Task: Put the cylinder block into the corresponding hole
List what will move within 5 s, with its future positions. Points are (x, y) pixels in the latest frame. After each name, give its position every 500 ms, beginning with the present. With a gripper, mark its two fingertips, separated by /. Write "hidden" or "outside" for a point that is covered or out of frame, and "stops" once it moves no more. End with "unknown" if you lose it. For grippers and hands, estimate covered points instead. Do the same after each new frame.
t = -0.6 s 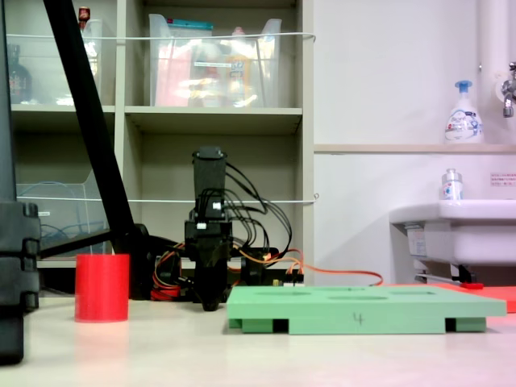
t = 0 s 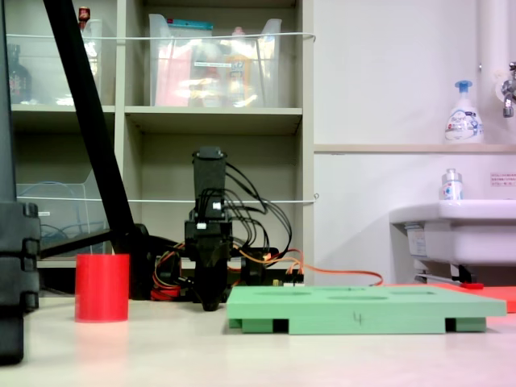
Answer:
red cylinder block: (102, 288) (102, 288) (102, 288) (102, 288) (102, 288) (104, 286) (109, 283) (114, 279) (198, 273) (282, 266) (351, 264)
black robot gripper: (208, 309)/(213, 309) (174, 260)/(209, 277) (148, 226)/(203, 250) (137, 241)/(184, 243) (109, 252)/(156, 251) (98, 264)/(136, 268) (96, 268)/(132, 271) (95, 272)/(128, 274) (176, 267)/(220, 268) (257, 263)/(312, 263) (323, 263)/(387, 262)

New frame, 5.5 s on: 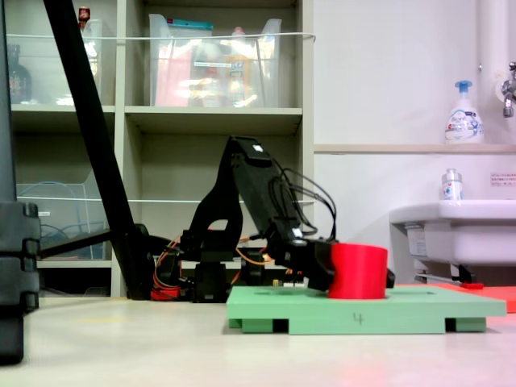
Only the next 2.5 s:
black robot gripper: (328, 281)/(392, 280) (312, 283)/(368, 265) (274, 238)/(303, 226) (233, 240)/(242, 235) (201, 309)/(207, 309) (197, 310)/(202, 310)

